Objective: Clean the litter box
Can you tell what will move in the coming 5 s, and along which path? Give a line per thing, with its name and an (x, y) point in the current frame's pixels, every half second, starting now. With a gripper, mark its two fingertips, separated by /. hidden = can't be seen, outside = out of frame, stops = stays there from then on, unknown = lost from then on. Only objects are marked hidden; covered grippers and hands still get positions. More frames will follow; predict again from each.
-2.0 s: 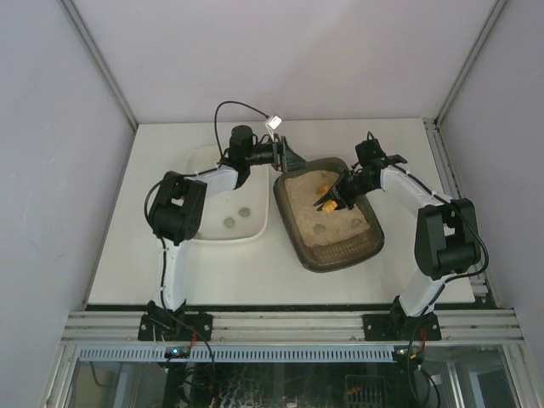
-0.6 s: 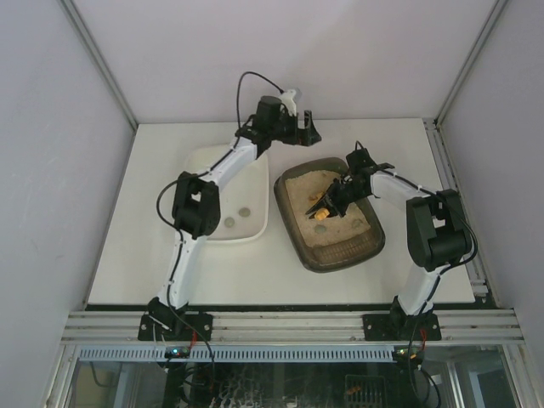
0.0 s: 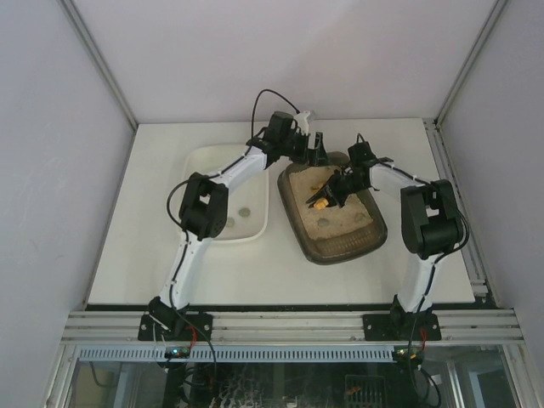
robot's left gripper: (313, 160)/(330, 164) (313, 160)/(330, 164) (308, 159)/(326, 163) (306, 160)/(324, 164) (304, 161)/(322, 162) (304, 161)/(322, 161) (304, 161)/(322, 160) (303, 160)/(320, 159) (301, 159)/(319, 158) (301, 160)/(318, 159) (300, 162)/(317, 162)

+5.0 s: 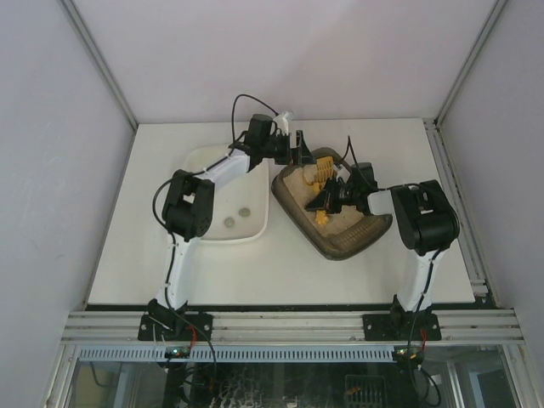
yellow slotted litter scoop: (320, 184) (321, 186) (323, 187) (326, 192) (328, 195) (332, 196) (349, 187) (335, 196) stops
grey-green litter clump: hidden hidden (311, 173) (314, 177) (317, 180) (323, 182) (340, 180) (326, 191) (326, 188) stops
robot's left gripper: (300, 163)/(317, 163) (298, 164)/(315, 163) (295, 166)/(312, 164) (295, 166)/(311, 163) (293, 159)/(310, 157) (267, 165)/(286, 167) (223, 196)/(243, 199) (210, 209)/(232, 218) (208, 212)/(230, 222) (215, 214)/(236, 226) (215, 216)/(236, 228)
robot's right gripper: (305, 207)/(306, 208) (308, 211)/(309, 212) (311, 214)/(312, 214) (313, 220)/(314, 221) (314, 224)/(315, 224) (315, 223)/(315, 223) (326, 214)/(326, 214) (315, 223)/(316, 223) (314, 217)/(314, 218) stops

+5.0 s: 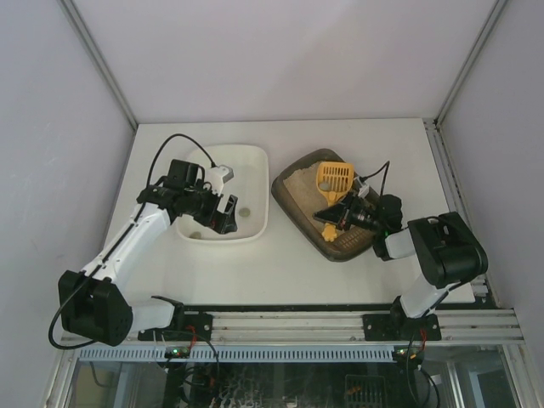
yellow slotted litter scoop: (333, 193) (335, 188) (308, 186) (257, 189) (255, 190) (339, 167) (346, 194) (345, 199) (342, 204) (337, 205) (332, 207)
grey-green litter clump: (324, 186) (337, 180) (332, 177) hidden (250, 231) stops
robot's left gripper: (215, 216)/(236, 228) (209, 217)/(231, 230) (165, 194)/(194, 199) (141, 185)/(172, 185) (146, 191)/(176, 192) (181, 189)/(208, 194) (232, 177)/(259, 175) (276, 192)/(300, 182) (281, 193)/(303, 179) (265, 184)/(285, 168) (255, 176)/(276, 161)
robot's right gripper: (315, 212)/(315, 213) (314, 210)/(315, 210) (298, 205)/(299, 206) (269, 220)/(271, 219) (275, 217)/(277, 215) (337, 198)/(340, 197) (344, 227)/(346, 228) (344, 226)/(347, 227) (341, 238)/(343, 238) (331, 234)/(333, 234) (322, 237)/(325, 238)

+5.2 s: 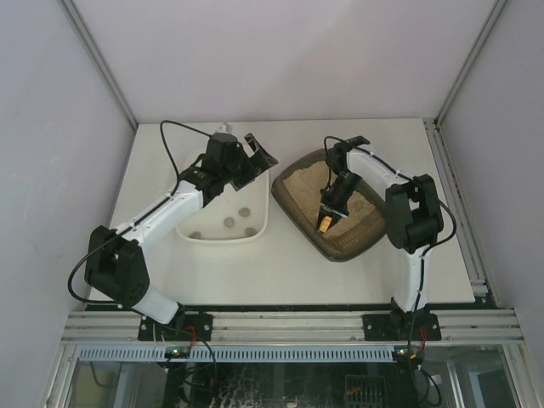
yellow slotted litter scoop: (330, 207) (318, 207) (306, 207) (306, 208) (312, 209) (321, 205) (331, 202) (330, 201) (327, 199) (328, 197) (323, 197)
robot's left gripper: (255, 177)/(275, 161) (253, 176)/(275, 162) (252, 176)/(274, 165) (245, 175)/(267, 163) (241, 176)/(264, 165) (235, 175)/(259, 167) (208, 179)/(235, 177) (203, 202)/(228, 207) (213, 210)/(234, 217) (216, 215)/(236, 221) (217, 217)/(237, 223)
robot's right gripper: (315, 236)/(317, 238) (306, 236)/(308, 238) (291, 226)/(292, 227) (294, 230)/(296, 231) (303, 232)/(304, 233) (307, 232)/(308, 233) (319, 227)/(320, 227) (317, 228)/(318, 228) (312, 223)/(312, 224) (311, 218)/(311, 219) (309, 220)/(309, 220)

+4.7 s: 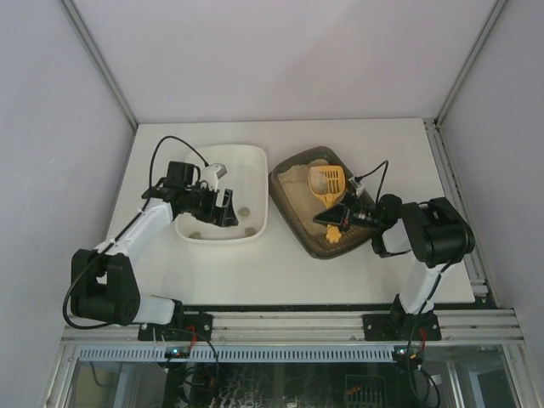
yellow slotted litter scoop: (328, 196) (319, 199) (318, 197) (317, 195) (320, 191) (318, 184) (296, 178) (254, 183) (239, 185) (292, 178) (386, 166)
grey-green litter clump: (320, 186) (309, 190) (306, 189) (307, 187) (310, 182) (308, 175) (284, 171) (241, 176) (205, 201) hidden hidden
robot's left gripper: (217, 216)/(237, 222) (218, 217)/(237, 224) (218, 218)/(237, 224) (218, 218)/(237, 224) (219, 220)/(239, 226) (218, 221)/(238, 227) (196, 198)/(217, 202) (161, 200)/(186, 199) (145, 207)/(174, 203) (178, 194)/(207, 195) (262, 176)/(288, 166)
robot's right gripper: (312, 217)/(312, 218) (305, 222)/(305, 223) (304, 219)/(304, 220) (302, 215)/(302, 216) (304, 211)/(305, 212) (308, 206)/(308, 207) (291, 212)/(292, 212) (248, 208)/(250, 208) (253, 222)/(255, 220) (289, 189)/(291, 188) (369, 187)/(372, 187)

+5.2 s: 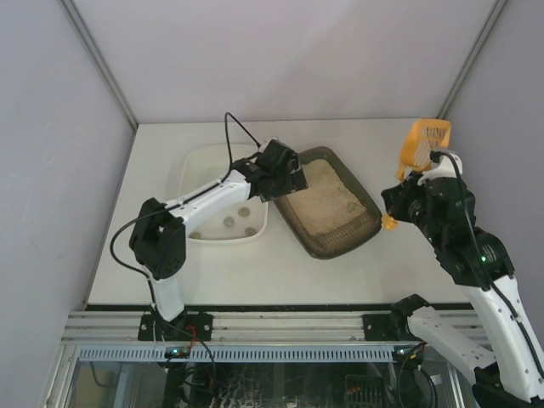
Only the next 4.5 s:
dark litter box with sand: (325, 202) (326, 205) (327, 209) (329, 214) (333, 226) (340, 236) (346, 237) (348, 233) stops
yellow slotted litter scoop: (419, 161) (431, 171) (436, 177) (440, 183) (450, 193) (457, 203) (456, 207) (425, 200) (367, 205) (349, 208)
grey-green litter clump: hidden hidden hidden hidden hidden (313, 214) (325, 209) stops
robot's left gripper: (277, 195)/(303, 185) (281, 198)/(298, 195) (291, 181)/(297, 182) (303, 170)/(306, 175) (343, 185)/(341, 191) (369, 200)/(366, 204) (379, 200)/(376, 204) (374, 136)/(372, 169) (292, 100)/(316, 109) (304, 158)/(325, 152)
robot's right gripper: (385, 192)/(387, 192) (392, 203)/(395, 204) (396, 208)/(399, 209) (404, 209)/(406, 210) (415, 219)/(417, 220) (428, 227)/(430, 229) (420, 229)/(422, 231) (394, 220)/(396, 222) (347, 225)/(349, 227) (331, 223)/(332, 225)

